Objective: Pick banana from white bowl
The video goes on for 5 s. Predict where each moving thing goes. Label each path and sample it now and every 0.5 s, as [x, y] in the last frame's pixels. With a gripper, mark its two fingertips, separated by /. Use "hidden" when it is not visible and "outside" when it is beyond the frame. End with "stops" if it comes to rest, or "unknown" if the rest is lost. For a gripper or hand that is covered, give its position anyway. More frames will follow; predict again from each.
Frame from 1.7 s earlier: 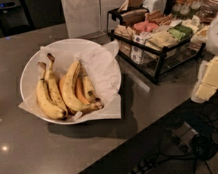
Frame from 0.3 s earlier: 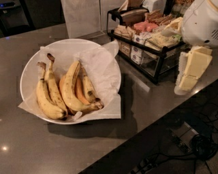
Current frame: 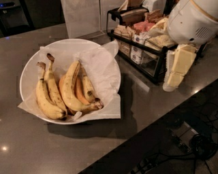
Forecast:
robot gripper: [148, 34]/[167, 89] [131, 37]/[152, 89] [110, 41]/[136, 91] [89, 45]/[120, 93] [84, 45]/[117, 92] [89, 58]/[107, 86] [91, 68]/[99, 80] [90, 71]/[95, 79] [84, 66]/[98, 85] [80, 64]/[98, 87] [81, 67]/[96, 89]

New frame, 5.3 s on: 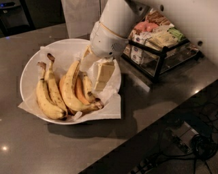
robot gripper: [82, 70]/[95, 92] [83, 72]/[94, 94] [83, 74]/[94, 95] [85, 76]/[94, 98] [90, 81]/[96, 105] [94, 84]/[97, 109] [97, 84]/[99, 108] [101, 79]/[101, 104] [100, 72]/[102, 98] [95, 72]/[97, 98] [91, 71]/[93, 97]

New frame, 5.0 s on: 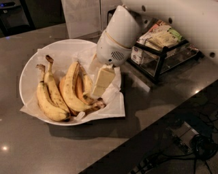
robot gripper: [91, 71]/[93, 97] [90, 74]/[93, 100] [89, 76]/[93, 103] [90, 79]/[93, 106] [94, 80]/[95, 108] [99, 79]/[100, 106] [100, 76]/[100, 103] [93, 74]/[95, 101] [84, 75]/[89, 100] [84, 79]/[88, 104] [85, 82]/[89, 106]

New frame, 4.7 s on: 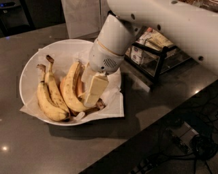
robot gripper: [84, 80]/[88, 105] [86, 83]/[89, 106] [88, 86]/[91, 107] [90, 87]/[92, 107] [90, 87]/[92, 104] [88, 85]/[90, 100] [83, 83]/[86, 96] [82, 82]/[85, 94] [84, 85]/[87, 98] stops

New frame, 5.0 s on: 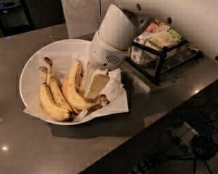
small yellow banana: [87, 86] [88, 86] [89, 86] [89, 86] [89, 86] [87, 86] [87, 86] [87, 87] [87, 88] [87, 84] [91, 73]
robot gripper: [84, 85]/[87, 98] [86, 76]/[91, 102] [89, 67]/[95, 106] [89, 75]/[95, 104] [89, 77]/[92, 101] [85, 76]/[89, 99] [84, 78]/[88, 100] [83, 82]/[87, 102] [83, 86]/[86, 103] [85, 82]/[87, 98] [90, 67]/[90, 88]

